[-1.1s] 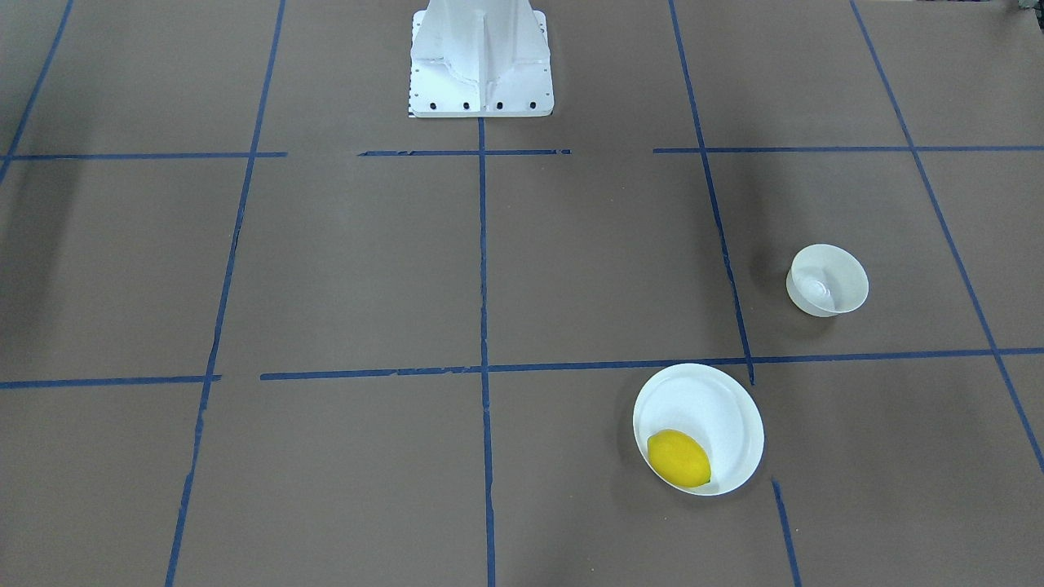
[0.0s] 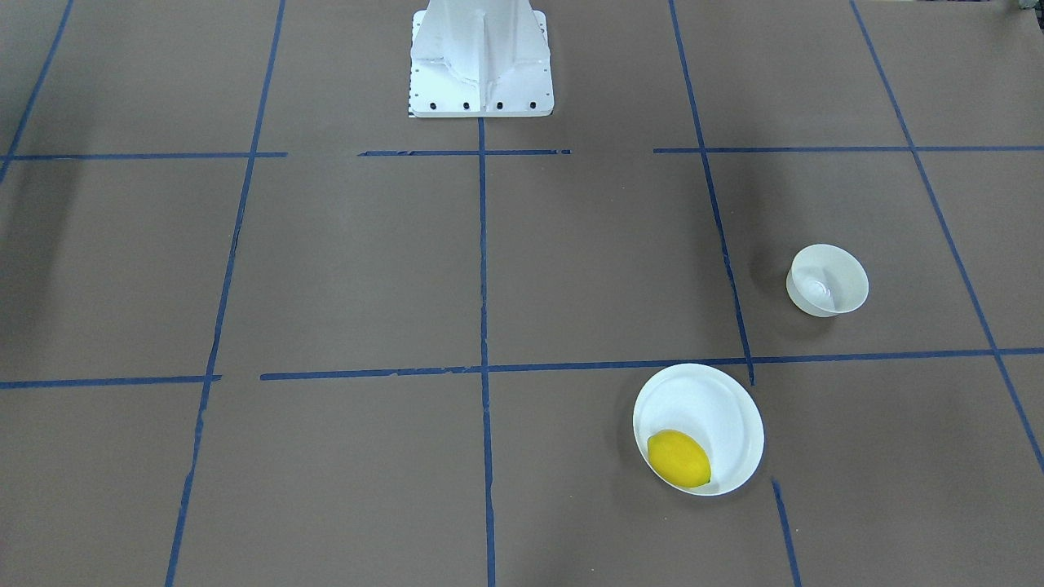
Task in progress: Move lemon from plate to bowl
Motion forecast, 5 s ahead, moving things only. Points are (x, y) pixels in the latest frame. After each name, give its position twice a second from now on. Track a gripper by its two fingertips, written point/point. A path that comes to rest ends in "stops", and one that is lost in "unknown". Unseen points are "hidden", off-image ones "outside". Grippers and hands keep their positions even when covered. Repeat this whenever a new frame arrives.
yellow lemon: (679, 458) (679, 458) (679, 458) (679, 458) (679, 458) (679, 458) (679, 458) (679, 458) (686, 452) (701, 439) (721, 419)
black robot gripper: outside outside outside outside outside (661, 474)/(698, 440) (663, 476)/(697, 441) (667, 478)/(694, 442) (676, 472)/(701, 436) (690, 457)/(715, 423) (709, 435)/(736, 403)

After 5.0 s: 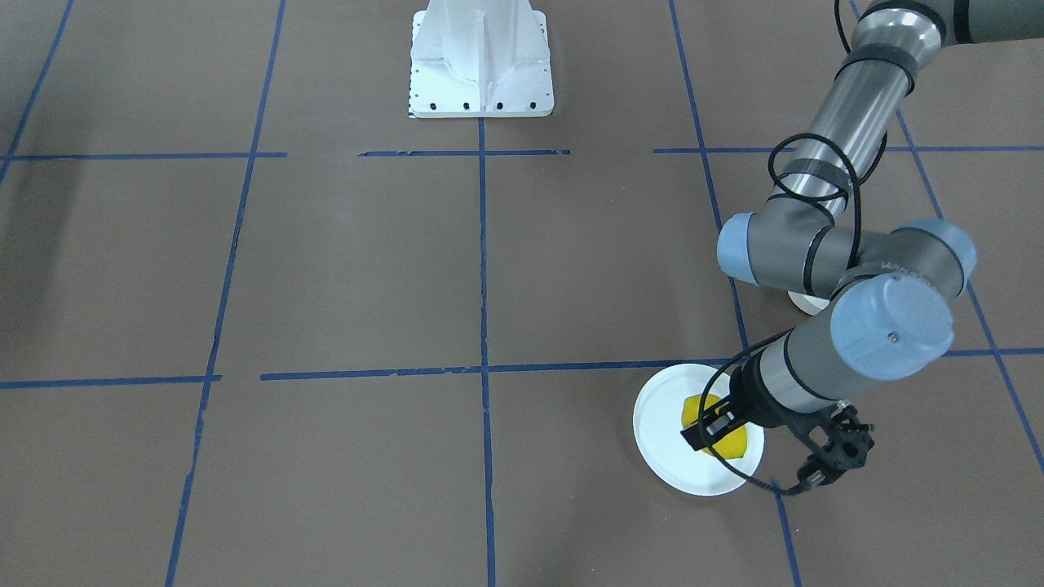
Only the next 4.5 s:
yellow lemon: (715, 427) (808, 317) (888, 223) (865, 250) (846, 271) (838, 273) (826, 277) (814, 280) stops
black robot gripper: (703, 444)/(729, 411) (788, 321)/(831, 303) (860, 217)/(917, 212) (840, 244)/(893, 240) (822, 264)/(872, 261) (813, 265)/(864, 263) (822, 263)/(879, 266) (832, 259)/(896, 267) outside outside

